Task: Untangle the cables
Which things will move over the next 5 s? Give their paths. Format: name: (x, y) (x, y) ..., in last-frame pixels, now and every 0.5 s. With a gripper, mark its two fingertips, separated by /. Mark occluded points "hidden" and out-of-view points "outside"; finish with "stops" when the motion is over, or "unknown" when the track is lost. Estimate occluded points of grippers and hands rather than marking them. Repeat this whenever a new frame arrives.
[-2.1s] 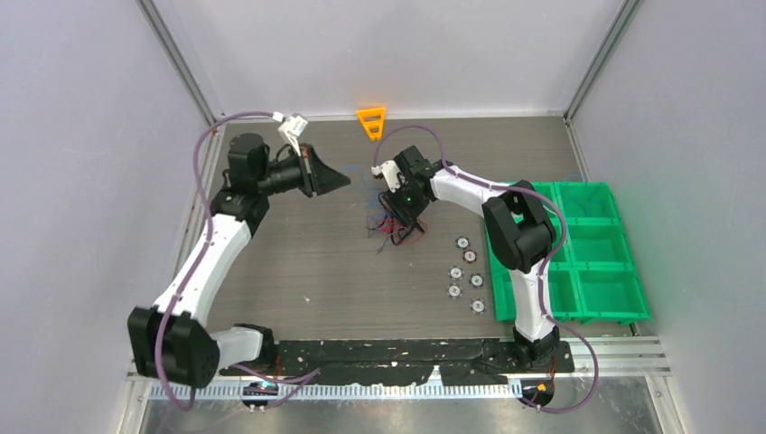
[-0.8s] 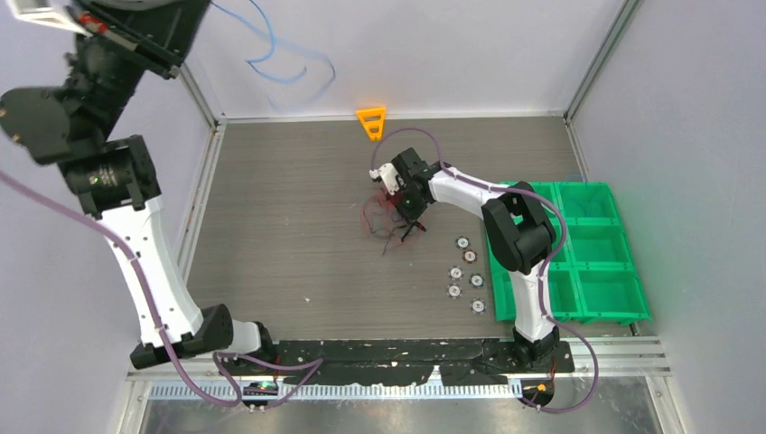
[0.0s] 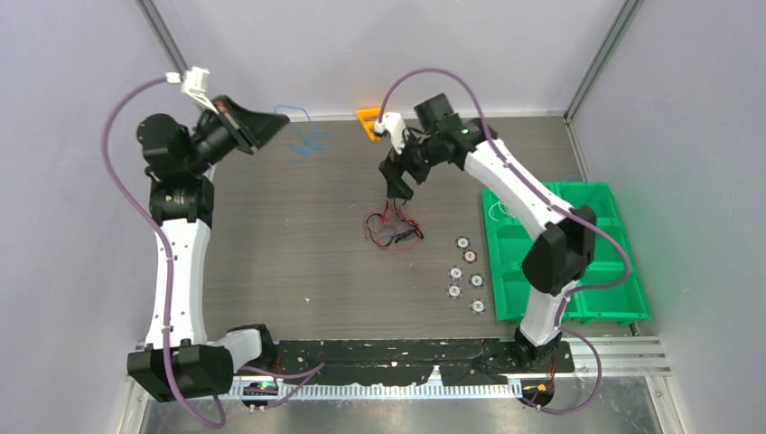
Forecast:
blue cable: (305, 135) (361, 214) (369, 228) (376, 202) (441, 166) (531, 163) (590, 167) (587, 186) (580, 198) stops
robot's left gripper: (287, 115)/(288, 115) (340, 166)/(341, 167) (360, 178)/(361, 179) (364, 165)/(365, 166) (354, 155)/(354, 155) (368, 158)/(381, 169) (372, 155)/(385, 168) (373, 161)/(387, 171) (372, 168)/(386, 178) stops
robot's right gripper: (390, 196)/(402, 170) (376, 169)/(386, 135) (362, 186)/(364, 155) (355, 193)/(355, 192) (421, 161)/(421, 161) (529, 140)/(529, 140) (589, 156)/(589, 156) (588, 175)/(588, 175) (570, 209)/(576, 207) (583, 200)/(594, 194) (576, 204)/(592, 197)

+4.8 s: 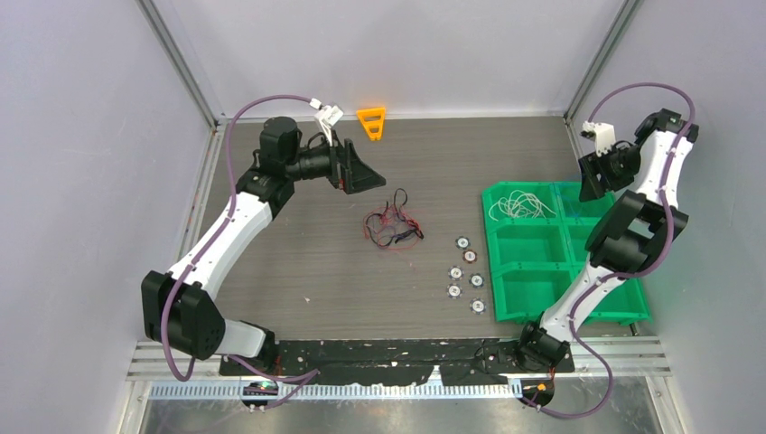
robot's left gripper: (371, 169)/(386, 180) (373, 173)/(388, 182) (373, 177)/(388, 184) (374, 178)/(389, 184) (373, 177)/(389, 184) (370, 180)/(386, 190) (370, 179)/(386, 190) (369, 181)/(386, 192) (369, 181)/(385, 192) (362, 184)/(381, 193) (354, 196)/(374, 202)
robot's right gripper: (581, 200)/(597, 191) (571, 210)/(585, 204) (572, 212)/(572, 212) (569, 219)/(578, 214) (578, 206)/(596, 196) (572, 185)/(592, 175) (558, 181)/(580, 168) (564, 185)/(573, 178) (565, 200)/(565, 200) (563, 216)/(568, 213) (577, 170)/(606, 152)

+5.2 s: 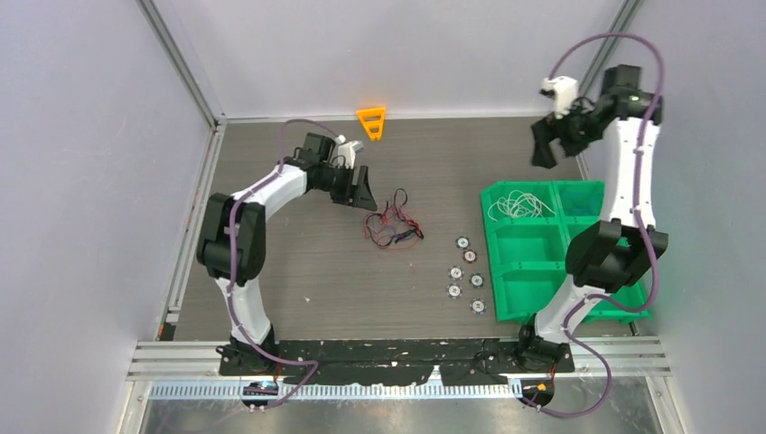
red cable: (391, 228) (393, 228) (389, 232) (389, 236) (387, 238) (385, 239) (384, 241) (384, 240) (383, 239) (380, 223) (368, 198)
black cable: (396, 225) (396, 225) (394, 228) (394, 229) (391, 231) (389, 234) stops
thin purple cable: (391, 227) (393, 228) (390, 232) (390, 236) (388, 238) stops
robot's left gripper: (362, 205)/(377, 207) (377, 225)/(378, 225) (357, 213)/(367, 214) (389, 227)/(398, 230) (389, 231)/(398, 233) (384, 228)/(396, 233) (381, 233)/(384, 235) (374, 219)/(380, 226) (369, 223)/(376, 232) (367, 207)/(368, 208) (307, 94)/(308, 95)
robot's right gripper: (532, 162)/(558, 145) (419, 206)/(436, 196) (398, 220)/(406, 216) (400, 229)/(403, 228) (398, 236)/(398, 235) (397, 235)/(397, 235) (396, 234)/(396, 234) (396, 232)/(396, 232) (394, 230)/(394, 230) (401, 230)/(402, 230) (405, 234)/(405, 234)

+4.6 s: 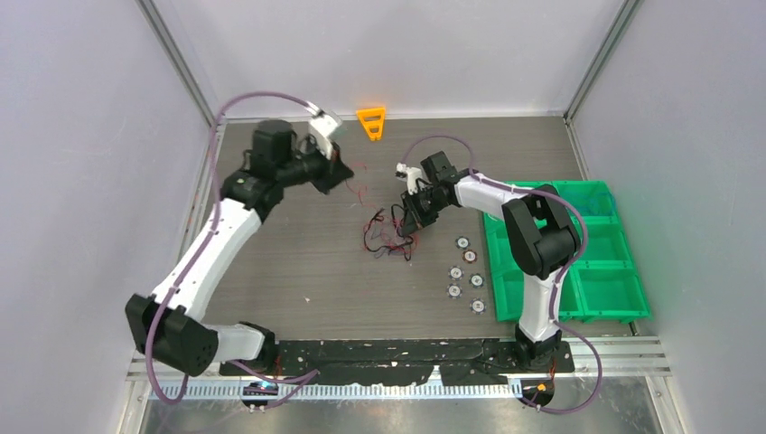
red cable: (378, 217) (364, 190) (356, 172) (352, 169) (348, 168) (359, 180) (369, 177) (368, 141) (370, 131) (376, 158) (383, 192)
black cable: (390, 236) (388, 240) (387, 242) (387, 241) (380, 235) (371, 235) (376, 253) (373, 254) (375, 253) stops
thin purple cable: (388, 241) (386, 244) (384, 245) (384, 245) (377, 243) stops
robot's left gripper: (353, 172)/(354, 173) (295, 70)/(297, 71) (299, 70)/(300, 70) (289, 62)/(290, 62) (261, 112)/(262, 112) (294, 176)/(314, 181) (335, 152)/(356, 175) (358, 195)/(373, 220) (377, 213)/(383, 227) (370, 233)/(370, 234) (356, 209)/(356, 210)
robot's right gripper: (404, 233)/(404, 233) (399, 232)/(404, 229) (400, 208)/(416, 187) (370, 228)/(378, 208) (368, 185)/(368, 185) (361, 131)/(361, 130) (353, 116)/(353, 115) (362, 51)/(362, 51) (357, 54)/(357, 53) (381, 76)/(381, 76) (397, 173)/(397, 173)

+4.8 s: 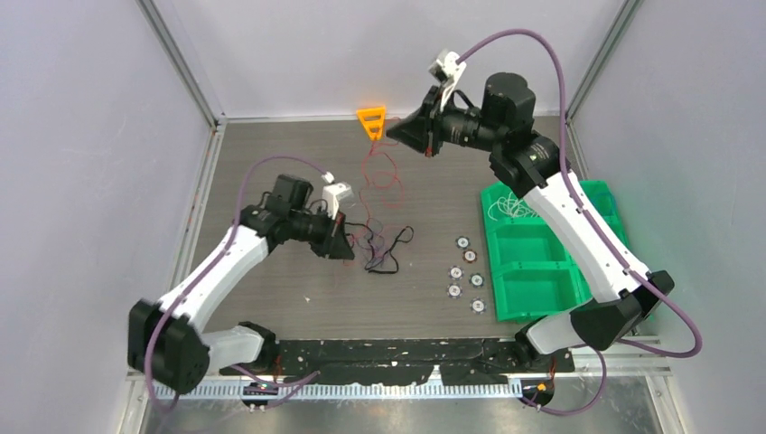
red cable: (383, 182) (383, 201) (383, 220) (384, 229) (387, 233) (386, 232) (385, 237) (374, 240) (399, 211) (423, 175) (539, 173)
robot's left gripper: (354, 255)/(355, 255) (369, 207)/(370, 208) (381, 216)/(381, 217) (383, 220)/(383, 221) (388, 227)/(387, 227) (391, 232)/(391, 233) (392, 235)/(391, 235) (382, 204)/(379, 214) (355, 195)/(362, 224) (372, 206)/(383, 235) (371, 202)/(385, 230)
robot's right gripper: (389, 130)/(389, 130) (389, 188)/(389, 188) (384, 198)/(384, 196) (388, 197)/(390, 188) (386, 197)/(394, 175) (384, 201)/(390, 181) (385, 210)/(388, 192) (387, 199)/(387, 198) (406, 171)/(406, 170) (437, 138)/(438, 138) (565, 154)/(565, 154)

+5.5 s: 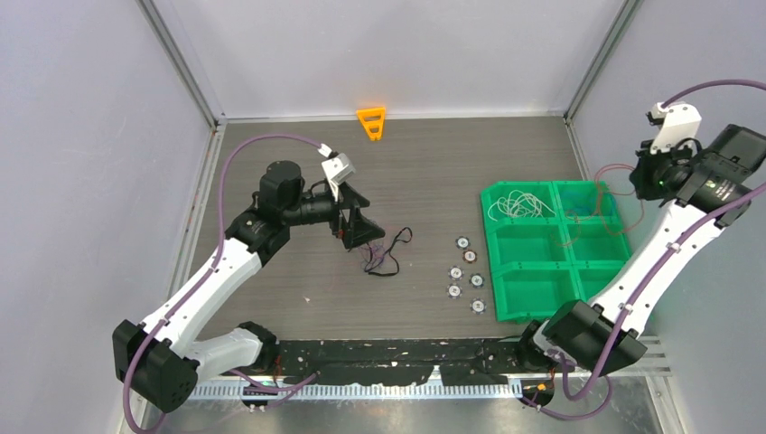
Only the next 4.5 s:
red cable: (606, 205) (598, 217) (591, 229) (587, 238) (587, 246) stops
robot's left gripper: (370, 204)/(385, 231) (372, 198)/(387, 225) (374, 195)/(389, 221) (373, 194)/(388, 221) (373, 192)/(388, 218) (372, 192)/(387, 218) (368, 189)/(386, 214) (349, 200)/(366, 212) (355, 231)/(366, 235) (367, 240)/(368, 241)
robot's right gripper: (632, 176)/(633, 176) (638, 201)/(639, 201) (621, 213)/(622, 213) (590, 215)/(590, 214) (584, 225)/(584, 225) (577, 240)/(578, 235) (590, 234)/(600, 206) (515, 208)/(532, 177) (412, 233)/(427, 217) (406, 230)/(410, 227)

